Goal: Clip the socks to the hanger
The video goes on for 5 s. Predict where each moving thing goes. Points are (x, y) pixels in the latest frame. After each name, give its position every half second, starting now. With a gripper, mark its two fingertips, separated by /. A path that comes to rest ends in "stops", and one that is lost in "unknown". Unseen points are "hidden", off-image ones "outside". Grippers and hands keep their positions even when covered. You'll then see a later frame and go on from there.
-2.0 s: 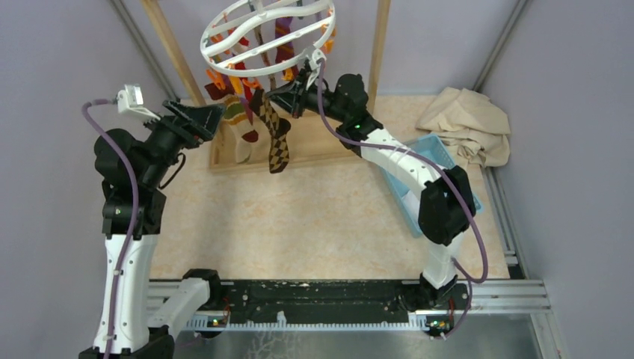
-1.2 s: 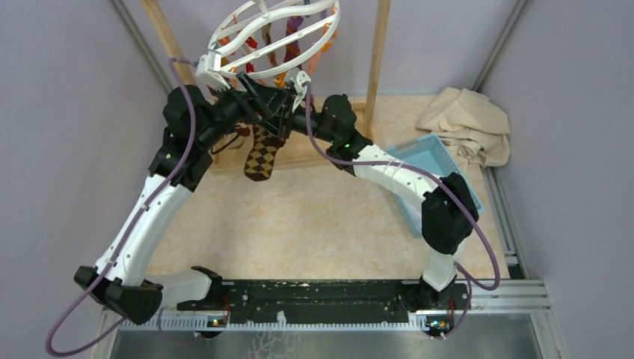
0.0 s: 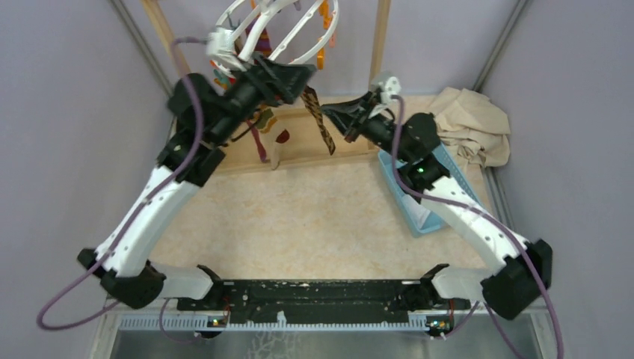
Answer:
white round clip hanger: (276, 24) (273, 28) (264, 30) (268, 32) (269, 33) (265, 35) (268, 35) stops
brown argyle sock: (318, 119) (294, 139) (294, 134) hidden (260, 127) (241, 136) (248, 133) (249, 134) (245, 137) (243, 133) (233, 133)
left gripper: (315, 67)/(292, 101) (362, 54)/(376, 73) (328, 68)/(331, 91) (270, 61)/(281, 84) (269, 61)/(282, 81) (266, 63)/(278, 83) (263, 64)/(276, 82) (262, 64)/(274, 84) (256, 66)/(274, 84) (247, 69)/(277, 85) (256, 77)/(279, 93)
right gripper: (321, 106)/(324, 111) (355, 112)/(357, 117) (355, 112)/(357, 117) (340, 109)/(343, 114) (321, 84)/(315, 97) (308, 81)/(300, 95) (305, 74)/(294, 87) (301, 69)/(290, 80) (298, 73)/(288, 82) (294, 80)/(284, 88) (292, 83)/(282, 90)

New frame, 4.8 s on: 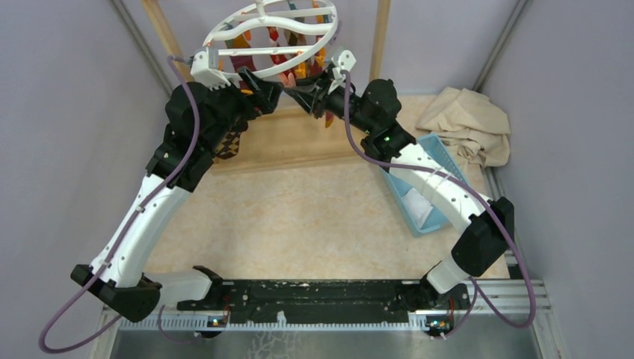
left gripper: (246, 69)/(280, 87) (272, 88)/(276, 101) (287, 85)/(280, 98) (288, 80)/(283, 91) (289, 78)/(284, 87) (287, 78)/(283, 85) (282, 76)/(278, 83) (276, 73)/(273, 81) (275, 76)/(272, 83) (278, 81)/(274, 87) (278, 82)/(274, 88)
right gripper: (293, 81)/(283, 89) (290, 84)/(280, 92) (289, 87)/(282, 96) (289, 87)/(282, 96) (289, 87)/(282, 96) (289, 90)/(282, 100) (290, 99)/(282, 110) (291, 108)/(281, 121) (331, 113)/(331, 132) (402, 130)/(400, 148) (403, 171)/(412, 189)

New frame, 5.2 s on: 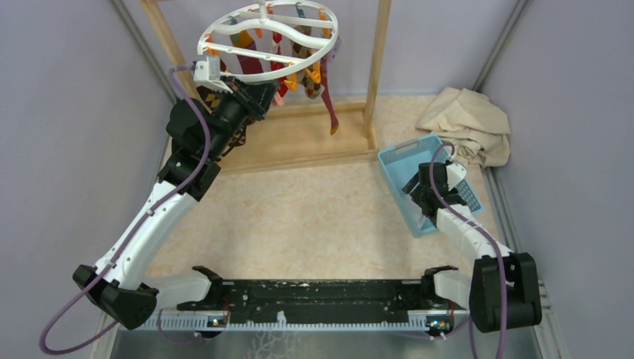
white sock with black stripes: (418, 205) (413, 199) (402, 186) (385, 173) (373, 174) (370, 178) (366, 182) (363, 186) (359, 190) (356, 194) (352, 197)
right gripper: (403, 189)/(417, 207) (404, 188)/(412, 198) (398, 177)/(402, 184) (381, 164)/(385, 171) (370, 167)/(375, 174) (369, 170)/(373, 177) (367, 173)/(372, 180) (366, 176)/(371, 183) (364, 180)/(369, 186) (362, 183)/(368, 189) (361, 186)/(367, 192)

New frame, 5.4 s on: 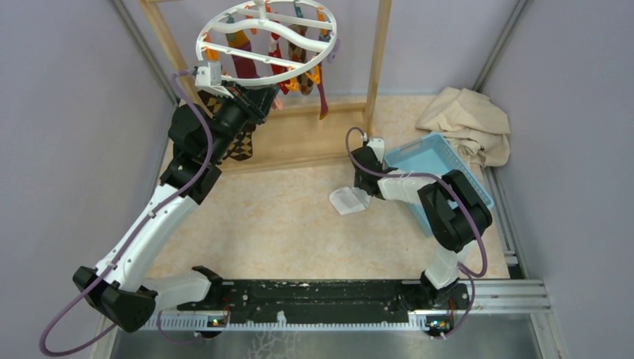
white round clip hanger: (266, 43) (266, 43) (266, 43) (266, 44) (265, 44) (265, 44) (265, 44) (262, 45) (261, 46) (273, 41) (278, 37)
white sock with black stripes: (350, 200) (344, 187) (337, 172) (330, 157) (311, 152) (305, 147) (304, 145) (304, 142) (304, 141) (303, 141) (300, 135)
left gripper: (279, 86)/(275, 92) (280, 87)/(276, 93) (281, 87)/(277, 93) (282, 87)/(278, 93) (283, 88)/(279, 94) (284, 88)/(280, 94) (285, 88)/(281, 94) (287, 89)/(283, 95) (287, 89)/(283, 95) (293, 92)/(286, 104) (296, 108)/(287, 122)
right gripper: (360, 188)/(366, 194) (349, 173)/(353, 178) (336, 154)/(339, 160) (323, 136)/(325, 141) (303, 126)/(304, 131) (295, 121)/(296, 126) (294, 117)/(295, 122) (292, 115)/(293, 120) (291, 113)/(292, 118) (291, 112)/(292, 117) (298, 114)/(303, 123)

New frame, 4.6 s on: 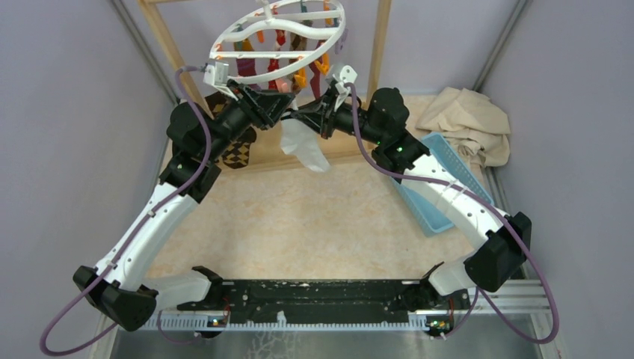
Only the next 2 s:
brown argyle sock: (233, 134) (238, 125) (241, 115) (243, 108) (233, 104)
white sock with black stripes: (302, 141) (300, 132) (303, 122) (305, 120) (299, 116)
left gripper: (295, 93)/(286, 107) (296, 113)/(286, 127) (295, 132)/(284, 149) (291, 142)/(287, 164) (284, 133)/(300, 161)
right gripper: (291, 111)/(292, 116) (301, 115)/(307, 126) (313, 123)/(324, 140) (326, 144)/(338, 163) (333, 176)/(346, 190)

